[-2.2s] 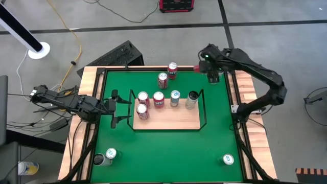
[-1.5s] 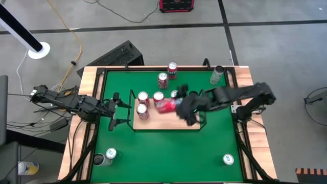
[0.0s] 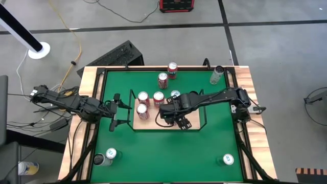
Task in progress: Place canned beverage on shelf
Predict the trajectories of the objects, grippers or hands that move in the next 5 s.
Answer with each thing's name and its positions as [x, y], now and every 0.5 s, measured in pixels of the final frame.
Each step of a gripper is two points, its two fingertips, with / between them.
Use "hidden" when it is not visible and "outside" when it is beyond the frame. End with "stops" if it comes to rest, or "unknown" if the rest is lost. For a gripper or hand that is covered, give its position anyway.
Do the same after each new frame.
red soda can: hidden hidden [174, 117] [174, 117] [174, 117] [172, 115] [170, 113] [166, 113] [162, 112] [161, 111] [160, 110]
robot's left gripper: [132, 109]/[131, 121] [132, 109]/[131, 121] [131, 107]/[129, 119] [124, 104]/[121, 116] [122, 105]/[120, 117] stops
robot's right gripper: [179, 121]/[174, 109] [189, 123]/[186, 109] [189, 124]/[188, 115] [186, 121]/[186, 121] [180, 123]/[180, 122] [176, 120]/[176, 120] [180, 116]/[180, 116] [174, 113]/[174, 113] [168, 112]/[168, 112] [167, 117]/[167, 117] [168, 116]/[168, 116]

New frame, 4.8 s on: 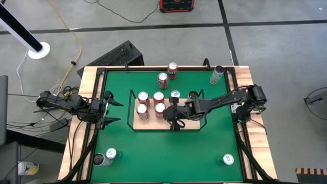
robot's right gripper: [165, 115]/[165, 115] [166, 114]/[166, 114] [166, 110]/[166, 109] [167, 110]/[167, 110] [166, 112]/[166, 111] [170, 112]/[170, 112] [175, 94]/[175, 94] [182, 80]/[182, 80] [191, 83]/[192, 83] [188, 125]/[188, 124] [199, 152]/[199, 152]

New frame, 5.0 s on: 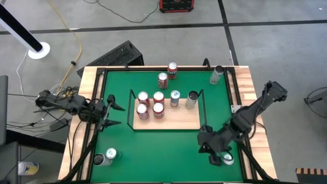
slim teal can: [114, 154] [114, 154] hidden hidden hidden hidden hidden hidden hidden [147, 142] [170, 125]
robot's left gripper: [125, 111]/[121, 123] [124, 123]/[121, 136] [123, 145]/[122, 158] [115, 145]/[120, 157] [111, 145]/[118, 154] [113, 147]/[119, 157] [111, 150]/[117, 160] [111, 150]/[117, 160] [116, 150]/[119, 157] [145, 134]/[146, 143] [170, 113]/[170, 122]
robot's right gripper: [199, 152]/[199, 152] [195, 147]/[195, 146] [196, 147]/[196, 146] [195, 146]/[195, 145] [199, 152]/[198, 151] [199, 154]/[199, 154] [199, 154]/[199, 154] [199, 154]/[198, 154] [199, 154]/[198, 154] [202, 149]/[202, 148] [208, 136]/[207, 136]

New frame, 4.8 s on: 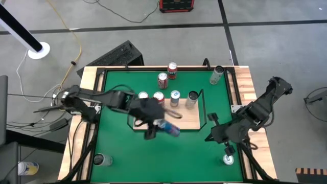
slim teal can: [169, 128] [173, 120] [173, 118] stops
robot's left gripper: [165, 120]/[165, 129] [171, 111]/[171, 119] [173, 110]/[172, 118] [173, 110]/[172, 118] [173, 109]/[172, 118] [174, 109]/[172, 119] [170, 101]/[169, 112] [146, 99]/[148, 112] [132, 115]/[130, 128] [124, 115]/[120, 127] [124, 115]/[121, 127]
robot's right gripper: [205, 141]/[205, 140] [209, 135]/[209, 134] [207, 132]/[207, 132] [207, 131]/[206, 131] [207, 131]/[206, 131] [207, 131]/[206, 131] [204, 132]/[204, 131] [184, 127]/[183, 125] [176, 123]/[175, 116] [170, 124]/[170, 113] [170, 118]/[170, 108]

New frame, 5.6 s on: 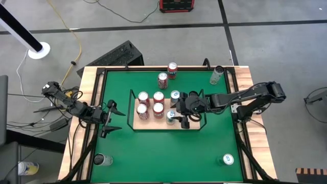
robot's right gripper: [171, 118]/[171, 108] [171, 121]/[170, 111] [171, 120]/[170, 110] [170, 117]/[170, 108] [171, 122]/[170, 112] [168, 116]/[168, 106] [168, 117]/[168, 106] [167, 115]/[167, 104] [167, 114]/[168, 103] [168, 113]/[169, 103] [168, 110]/[170, 100]

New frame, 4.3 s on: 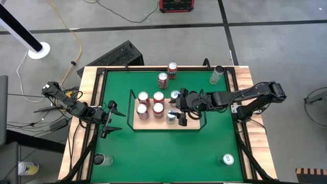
robot's right gripper: [168, 113]/[169, 103] [168, 112]/[169, 102] [168, 109]/[170, 99] [169, 108]/[171, 98] [169, 110]/[169, 109] [168, 111]/[169, 104] [168, 110]/[171, 96] [170, 123]/[170, 108] [169, 122]/[170, 108] [169, 120]/[170, 109] [171, 116]/[173, 107]

